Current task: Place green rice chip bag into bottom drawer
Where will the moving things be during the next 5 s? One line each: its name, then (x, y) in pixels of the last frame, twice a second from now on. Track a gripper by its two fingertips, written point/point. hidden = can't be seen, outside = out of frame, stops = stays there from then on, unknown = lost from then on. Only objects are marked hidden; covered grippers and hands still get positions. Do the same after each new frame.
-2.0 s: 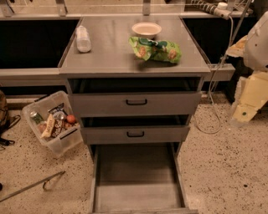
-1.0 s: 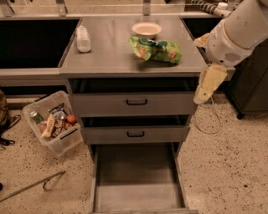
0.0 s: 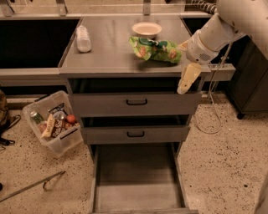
green rice chip bag: (155, 50) (155, 50) (155, 50) (155, 49) (155, 48) (154, 48) (151, 41) (147, 29) (129, 49) (122, 76) (120, 84)
robot gripper with yellow fingers: (180, 92)/(178, 47) (172, 83)/(169, 38) (159, 69)/(159, 24) (156, 61)/(156, 29) (153, 53)/(152, 34) (150, 46)/(149, 36) (149, 34)/(150, 24) (146, 21)/(147, 9) (129, 43)/(131, 31) (122, 70)/(124, 61) (119, 79)/(121, 71)

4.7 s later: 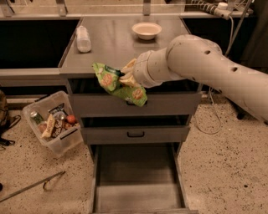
green rice chip bag: (120, 84) (120, 84) (117, 99) (114, 122) (113, 142) (115, 147) (121, 163) (129, 174) (129, 186) (128, 184) (126, 183)
robot gripper with yellow fingers: (120, 79)/(121, 71) (119, 79)/(120, 71) (117, 95)/(119, 87) (115, 118)/(117, 111) (114, 140)/(116, 133) (117, 146)/(119, 138) (124, 162)/(126, 155) (132, 175)/(134, 169) (132, 186)/(134, 180) (131, 185)/(133, 179) (129, 184)/(131, 178)

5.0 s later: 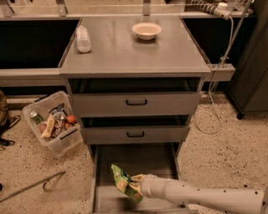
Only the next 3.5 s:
green rice chip bag: (126, 183) (131, 178) (137, 171) (139, 168) (140, 172) (140, 176) (140, 177) (139, 181)
robot gripper with yellow fingers: (129, 184)/(131, 178) (134, 178)/(135, 173) (139, 170)/(141, 166) (142, 168)/(143, 163) (142, 171)/(144, 167) (143, 175)/(144, 171) (143, 176)/(144, 172) (142, 181)/(146, 170)

